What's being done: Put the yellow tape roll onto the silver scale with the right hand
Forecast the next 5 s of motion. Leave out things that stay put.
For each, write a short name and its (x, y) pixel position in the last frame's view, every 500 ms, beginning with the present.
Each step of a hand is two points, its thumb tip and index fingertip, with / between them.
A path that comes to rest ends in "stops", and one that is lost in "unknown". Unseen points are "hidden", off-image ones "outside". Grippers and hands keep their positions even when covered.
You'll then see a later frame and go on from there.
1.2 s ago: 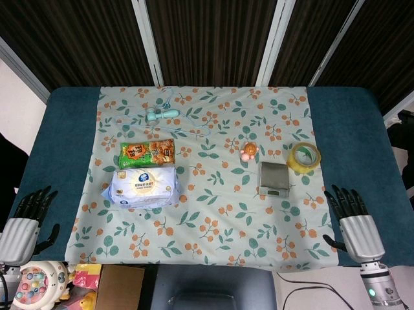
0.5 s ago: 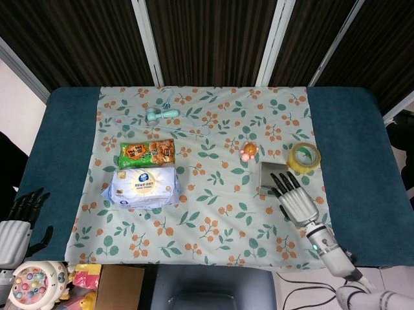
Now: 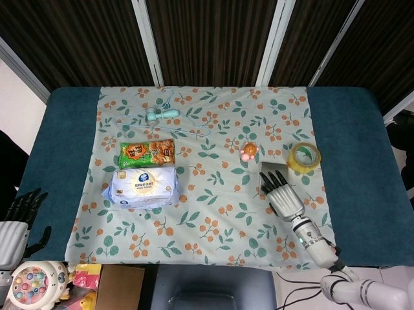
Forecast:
yellow tape roll: (304, 158) (304, 158) (304, 158) (304, 158) (304, 158) (306, 159) (310, 159) (297, 162) (279, 170) stops
right robot hand: (270, 203)/(262, 187) (269, 204)/(261, 189) (277, 200)/(269, 179) (299, 187)/(290, 155) (308, 177)/(300, 141) (302, 174)/(297, 141) (299, 173)/(299, 144) (288, 177)/(284, 148) (272, 186)/(266, 157) (272, 186)/(264, 150) (278, 187)/(269, 147)

